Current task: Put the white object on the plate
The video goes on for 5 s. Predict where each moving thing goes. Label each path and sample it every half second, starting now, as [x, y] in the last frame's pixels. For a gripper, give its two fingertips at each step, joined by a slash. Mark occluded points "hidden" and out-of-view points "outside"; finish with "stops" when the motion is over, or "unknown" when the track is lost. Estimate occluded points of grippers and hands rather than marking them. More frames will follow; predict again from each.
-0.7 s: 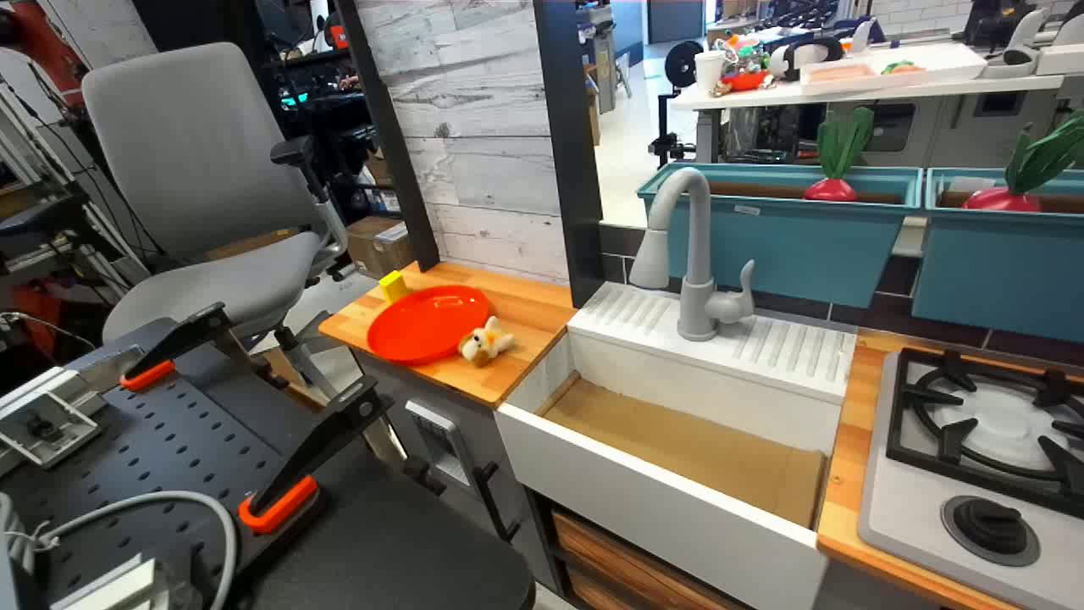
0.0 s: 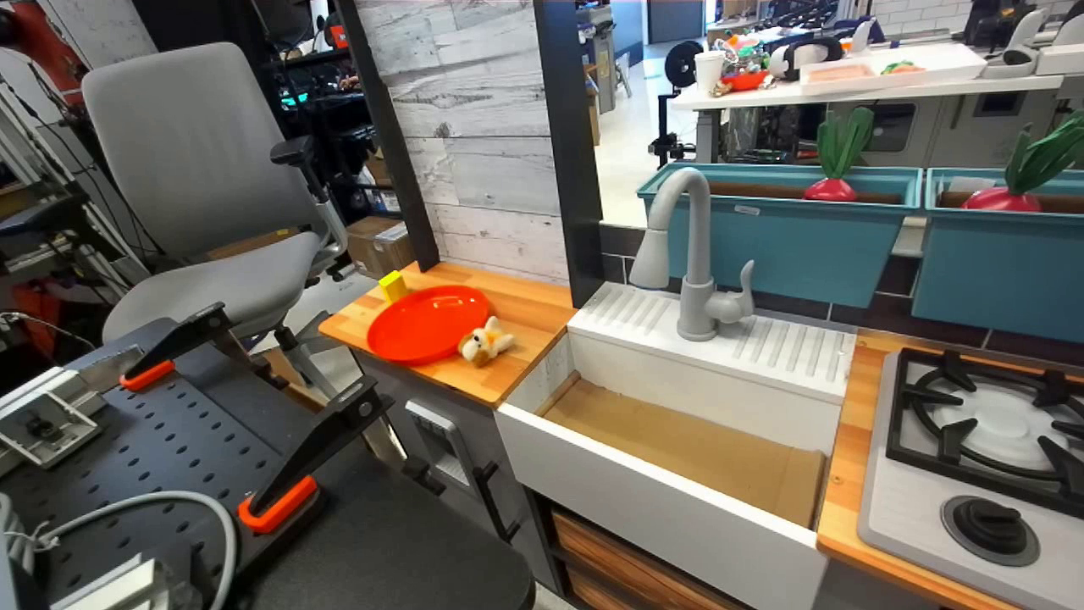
white and orange plush toy: [486, 344] [486, 344] [486, 344] [486, 344] [488, 341] [495, 336] [505, 332] [494, 318] [452, 303] [425, 309] [436, 316]
gripper: outside/[291, 33] [440, 200]/[397, 195] [499, 323]/[454, 303] [525, 350]/[478, 330] [533, 347]/[486, 330] [533, 347]/[489, 331] [529, 344]/[511, 338] [520, 325]/[513, 323] [466, 302]/[459, 301] [440, 315]/[434, 314] [458, 319]/[433, 315]

